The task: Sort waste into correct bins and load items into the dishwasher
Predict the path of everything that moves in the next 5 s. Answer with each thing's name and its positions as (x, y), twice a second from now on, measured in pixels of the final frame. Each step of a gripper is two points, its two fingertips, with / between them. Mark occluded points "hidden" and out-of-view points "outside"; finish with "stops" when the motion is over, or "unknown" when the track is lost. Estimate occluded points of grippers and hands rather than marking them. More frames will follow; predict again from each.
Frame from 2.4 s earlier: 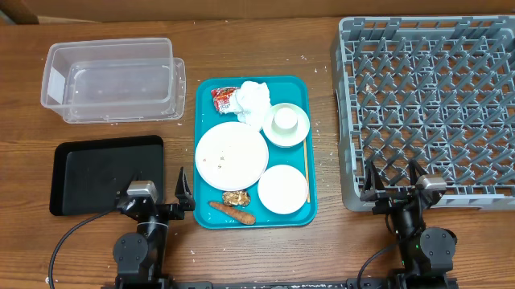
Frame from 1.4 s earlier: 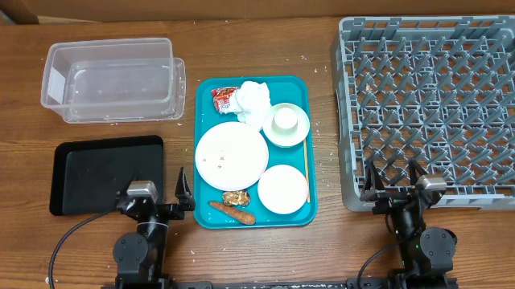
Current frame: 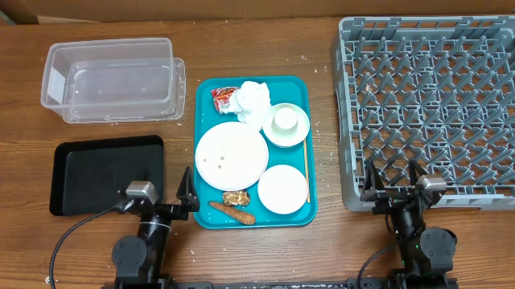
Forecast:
robot's left gripper: (149, 167)/(188, 167) (163, 156)/(201, 168) (176, 126)/(212, 123) (187, 128)/(226, 124) (190, 116)/(227, 120) (207, 118)/(238, 131) (209, 118)/(234, 132) (209, 118)/(231, 130) (211, 122)/(230, 131) (213, 127)/(228, 135) (215, 130)/(224, 135)

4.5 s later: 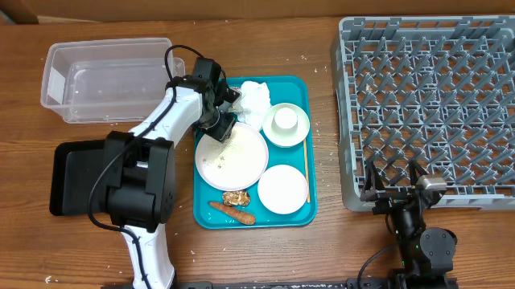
large white plate: (232, 156) (233, 156) (234, 157) (234, 157) (234, 157) (234, 157) (235, 158) (238, 158) (242, 156) (243, 157) (236, 150)
pile of rice: (227, 155) (228, 155) (228, 155) (229, 155) (229, 155) (229, 155) (229, 155) (233, 154) (237, 151) (237, 152) (230, 146)
robot's left gripper: (213, 127)/(228, 135) (215, 130)/(224, 135) (213, 129)/(224, 135) (214, 128)/(221, 133) (212, 128)/(223, 134) (213, 129)/(222, 134) (212, 132)/(222, 137) (215, 137)/(217, 138) (217, 141)/(217, 141) (215, 140)/(215, 140) (206, 132)/(206, 132)

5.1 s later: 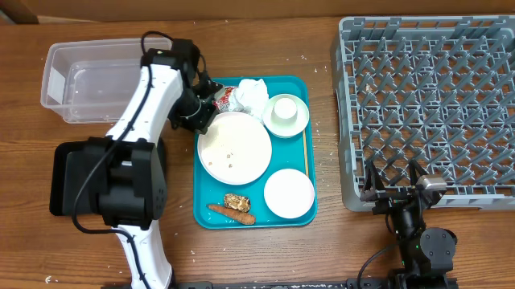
large white plate: (235, 149) (233, 146) (217, 138) (170, 123) (124, 137) (105, 151) (92, 161) (91, 167) (74, 179) (69, 186) (72, 187)
pile of rice: (229, 144) (228, 143) (212, 135) (164, 120) (119, 135) (101, 150) (101, 154) (106, 157) (88, 168) (81, 175) (85, 176)
robot's left gripper: (204, 131)/(204, 131) (202, 134)/(202, 134) (187, 128)/(187, 128) (131, 134)/(131, 134) (82, 158)/(82, 158) (68, 173)/(68, 173) (53, 181)/(53, 181) (52, 185)/(53, 185) (36, 204)/(36, 204) (30, 210)/(31, 210) (37, 201)/(37, 201)

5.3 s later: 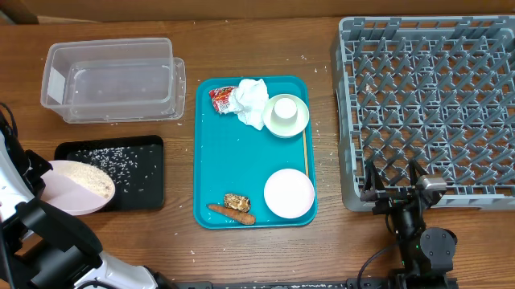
large white plate: (75, 187) (74, 185) (72, 182) (68, 178) (64, 175) (59, 170) (57, 162) (56, 152) (58, 140) (68, 128) (72, 124)
pile of rice: (89, 177) (90, 174) (92, 172) (96, 172) (100, 171) stops
robot's left gripper: (35, 205)/(35, 205) (29, 205)/(29, 205) (34, 193)/(34, 193) (33, 187)/(33, 187) (28, 182)/(28, 182) (24, 169)/(24, 169) (31, 155)/(31, 155) (31, 148)/(31, 148) (30, 132)/(30, 132) (46, 120)/(47, 120) (50, 122)/(50, 122)

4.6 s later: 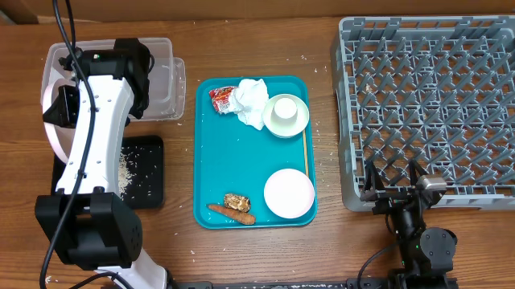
large white plate: (71, 125) (72, 124) (110, 128) (186, 104) (219, 113) (223, 131) (227, 140) (230, 151) (234, 156) stops
robot's left gripper: (46, 121)/(47, 121) (49, 124)/(49, 124) (80, 124)/(80, 124) (152, 82)/(152, 82) (182, 105)/(182, 105) (183, 135)/(183, 135) (196, 135)/(197, 135) (195, 138)/(196, 138) (202, 140)/(206, 140) (201, 103)/(221, 104) (223, 73)/(250, 76)

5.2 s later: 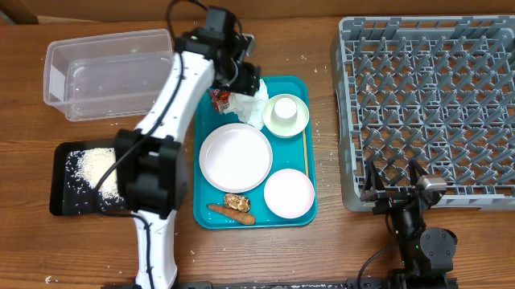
crumpled white napkin: (250, 100) (250, 100) (250, 100) (249, 90) (218, 86) (169, 86) (140, 85) stops
robot's left gripper: (234, 84)/(259, 88) (225, 87)/(248, 93) (233, 96)/(250, 100) (239, 90)/(239, 90) (217, 57)/(217, 57) (113, 50)/(122, 45) (118, 70)/(152, 50) (219, 81)/(244, 85) (231, 98)/(251, 104) (233, 97)/(252, 104) (234, 104)/(251, 111)

